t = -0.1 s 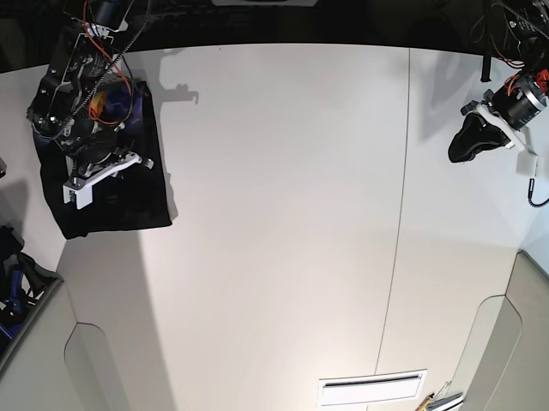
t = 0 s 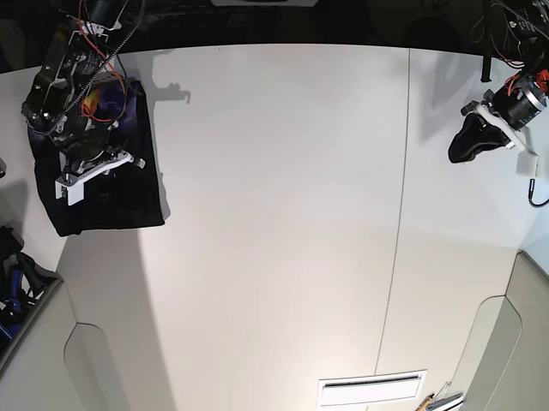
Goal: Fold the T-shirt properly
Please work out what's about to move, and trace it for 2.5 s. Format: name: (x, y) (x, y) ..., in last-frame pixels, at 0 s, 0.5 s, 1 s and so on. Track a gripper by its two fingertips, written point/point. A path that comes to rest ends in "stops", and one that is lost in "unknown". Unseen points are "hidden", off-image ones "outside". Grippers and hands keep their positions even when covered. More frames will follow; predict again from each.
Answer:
robot's left gripper: (445, 160)/(443, 159) (464, 171)/(463, 170) (503, 33)/(501, 32) outside outside (371, 16)/(371, 15)
robot's right gripper: (115, 162)/(114, 162) (68, 211)/(68, 211) (93, 15)/(93, 15) outside outside (178, 23)/(178, 23)

